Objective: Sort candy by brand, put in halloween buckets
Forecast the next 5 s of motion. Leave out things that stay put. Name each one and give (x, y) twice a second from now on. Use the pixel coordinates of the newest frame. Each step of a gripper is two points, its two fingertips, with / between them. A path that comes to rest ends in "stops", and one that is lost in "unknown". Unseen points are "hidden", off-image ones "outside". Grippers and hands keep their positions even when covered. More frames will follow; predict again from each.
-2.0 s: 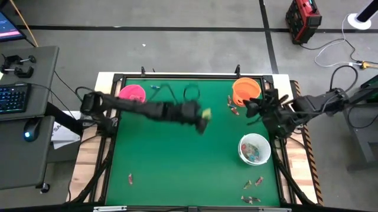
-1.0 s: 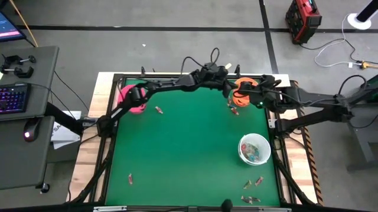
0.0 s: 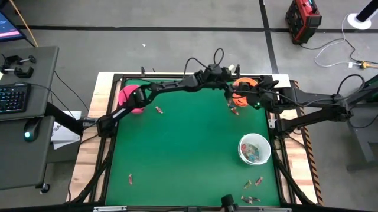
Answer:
red wrapped candy: (159, 110) (159, 110) (159, 110) hidden hidden hidden (209, 85) hidden (217, 82) stops
robot's left gripper: (236, 81)/(239, 87) (225, 85)/(228, 91) (193, 95)/(195, 102) (162, 105)/(161, 114) (160, 106)/(158, 113) (165, 108)/(164, 109) (208, 85)/(208, 86) (231, 96)/(231, 96) (219, 79)/(220, 81) (210, 75)/(213, 81) (196, 55)/(196, 56)
robot's right gripper: (240, 83)/(246, 85) (239, 82)/(246, 83) (244, 79)/(251, 79) (244, 79)/(251, 79) (244, 79)/(251, 79) (244, 79)/(251, 79) (242, 73)/(248, 74) (242, 71)/(248, 73) (241, 73)/(246, 74) (239, 75)/(244, 76) (220, 69)/(225, 69)

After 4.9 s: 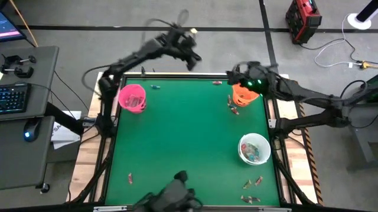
red wrapped candy: (217, 82) (217, 82) (217, 82) (217, 82) (217, 83) (218, 82) (219, 78) (221, 75) hidden hidden (242, 96)
robot's left gripper: (201, 59)/(201, 60) (174, 65)/(174, 65) (165, 73)/(165, 73) (165, 72)/(165, 72) (164, 70)/(164, 70) (165, 70)/(165, 70) (165, 69)/(165, 69) (162, 63)/(162, 63) (168, 61)/(168, 61) (166, 60)/(170, 63) (155, 72)/(158, 78)
robot's right gripper: (227, 72)/(233, 73) (209, 63)/(210, 63) (213, 74)/(214, 74) (212, 83)/(215, 82) (213, 81)/(220, 79) (213, 85)/(219, 82) (217, 82)/(218, 82) (225, 72)/(225, 72) (249, 86)/(249, 86) (239, 90)/(247, 89) (231, 85)/(240, 85)

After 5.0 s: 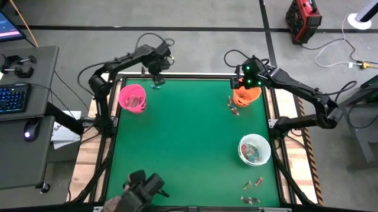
robot's left gripper: (155, 72)/(158, 78) (153, 82)/(155, 88) (154, 87)/(155, 89) (178, 75)/(178, 75) (219, 88)/(220, 89) (235, 97)/(235, 97) (243, 86)/(245, 90) (232, 85)/(235, 92) (210, 107)/(212, 115) (187, 125)/(189, 133) (144, 158)/(149, 162)
robot's right gripper: (231, 85)/(240, 85) (231, 85)/(240, 85) (231, 85)/(240, 84) (224, 70)/(230, 71) (229, 50)/(233, 49) (230, 49)/(233, 49) (230, 49)/(233, 49) (230, 50)/(233, 49) (227, 55)/(230, 54) (221, 74)/(222, 72) (219, 81)/(222, 78)

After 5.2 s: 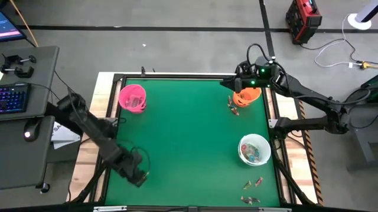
robot's left gripper: (129, 176)/(134, 180) (125, 178)/(132, 180) (126, 178)/(133, 179) (138, 171)/(139, 171) (171, 123)/(171, 124) (211, 100)/(212, 101) (237, 86)/(237, 87) (240, 81)/(243, 85) (222, 78)/(225, 84) (207, 78)/(207, 78) (187, 87)/(187, 87)
robot's right gripper: (219, 83)/(223, 80) (220, 85)/(223, 82) (220, 85)/(223, 82) (220, 85)/(223, 81) (219, 72)/(222, 70) (225, 55)/(226, 53) (225, 54)/(227, 51) (227, 50)/(229, 49) (226, 52)/(228, 49) (222, 61)/(225, 56) (218, 75)/(220, 70)

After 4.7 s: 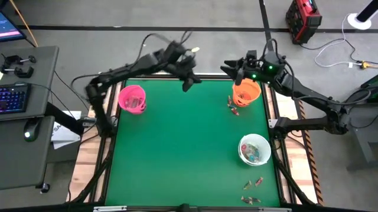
red wrapped candy: (234, 111) (234, 111) hidden hidden hidden hidden (216, 107) (238, 90) (243, 86) hidden (246, 92)
robot's left gripper: (201, 82)/(201, 82) (181, 82)/(181, 82) (178, 77)/(178, 77) stops
robot's right gripper: (220, 67)/(224, 62) (216, 100)/(220, 93) (236, 121)/(244, 116) (231, 116)/(240, 113) (229, 112)/(239, 110) (231, 115)/(237, 114) (221, 116)/(221, 115) (244, 89)/(244, 89) (247, 89)/(249, 89) (235, 100)/(240, 98) (234, 144)/(235, 139)

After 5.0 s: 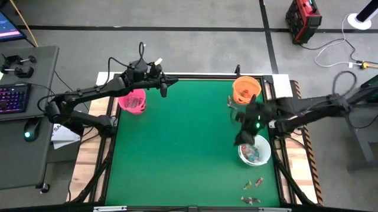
green wrapped candy: (247, 184) (247, 184) hidden hidden hidden hidden hidden (242, 87) hidden hidden hidden
robot's left gripper: (178, 80)/(178, 80) (179, 82)/(179, 82) (180, 89)/(180, 89) (182, 88)/(182, 88) (182, 87)/(182, 87) (182, 86)/(182, 86) (178, 97)/(178, 97) (180, 103)/(180, 103) stops
robot's right gripper: (234, 144)/(235, 139) (241, 184)/(244, 175) (249, 195)/(248, 184) (250, 191)/(246, 182) (249, 189)/(246, 182) (240, 174)/(240, 173) (241, 103)/(242, 102) (248, 88)/(251, 88) (237, 85)/(245, 84) (222, 110)/(230, 107) (225, 114)/(233, 110)

